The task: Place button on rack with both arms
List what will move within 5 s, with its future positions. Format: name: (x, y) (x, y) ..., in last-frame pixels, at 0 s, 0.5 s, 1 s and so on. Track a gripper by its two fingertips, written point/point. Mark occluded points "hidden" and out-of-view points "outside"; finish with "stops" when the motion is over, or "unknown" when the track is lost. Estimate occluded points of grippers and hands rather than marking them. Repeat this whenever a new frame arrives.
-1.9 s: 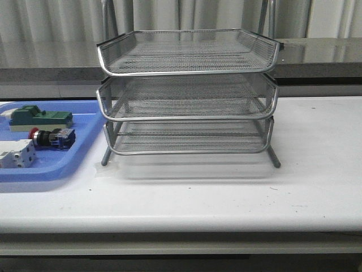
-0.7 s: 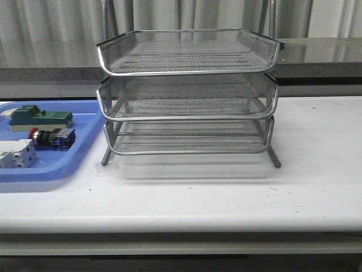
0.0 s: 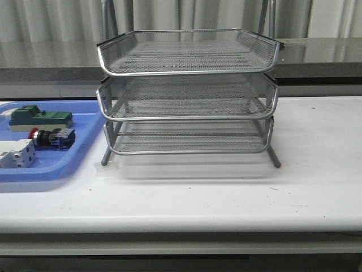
silver wire mesh tray: (188, 96) (188, 96) (188, 96) (188, 96) (188, 96) (187, 96) (186, 100) (188, 110) (188, 115) (189, 120) (189, 121)
robot's right gripper: outside outside (331, 74)/(359, 102) (282, 92)/(297, 111) (261, 98)/(275, 115) (253, 109)/(260, 118) (254, 118)/(259, 124) (278, 147)/(284, 155) (278, 144)/(308, 175) (331, 125)/outside outside

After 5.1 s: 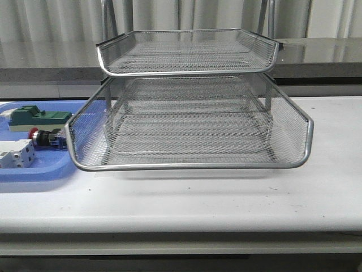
robot's left gripper: outside outside outside outside outside outside outside outside outside outside/(15, 49) (34, 72)/(45, 85)

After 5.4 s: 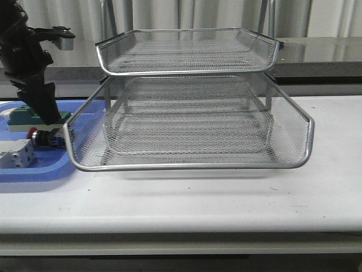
red push button switch: (52, 138) (52, 138) (52, 138) (53, 125) (36, 67) (41, 30) (81, 25) (144, 82) (175, 113) (178, 118) (180, 121)
robot's left gripper: (45, 107)/(52, 120) (53, 123)/(58, 137) (55, 140)/(60, 154) (59, 127)/(61, 133) (48, 75)/(53, 81) (15, 19)/(22, 25) (79, 16)/(82, 21) (184, 84)/(189, 95) (187, 116)/(193, 129) (187, 100)/(197, 118) (163, 41)/(178, 52)

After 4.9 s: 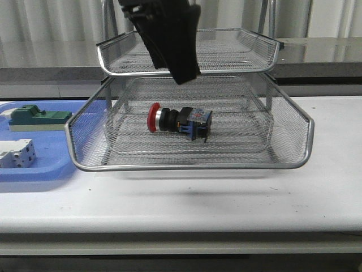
red push button switch: (180, 121) (180, 121) (180, 121) (180, 121) (180, 121) (180, 121) (180, 121) (180, 121) (180, 121) (180, 121) (181, 108)
silver wire mesh tray: (189, 121) (189, 121) (189, 121) (189, 121) (189, 121) (189, 121) (189, 121) (189, 121) (189, 121) (189, 121) (188, 110)
robot's left gripper: (176, 62)/(190, 75) outside outside outside outside outside outside stops
robot's right gripper: outside outside outside outside outside outside outside outside (275, 120)/(275, 120) (223, 194)/(223, 194) (218, 170)/(218, 170)

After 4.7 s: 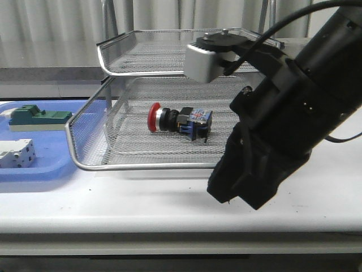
red push button switch: (180, 121) (182, 100) (182, 92) stops
silver wire mesh tray: (189, 121) (187, 103) (188, 96) stops
robot's right gripper: (215, 196)/(215, 196) (217, 154)/(217, 154) (210, 138)/(210, 138) (237, 71)/(237, 71) outside outside outside outside outside outside outside

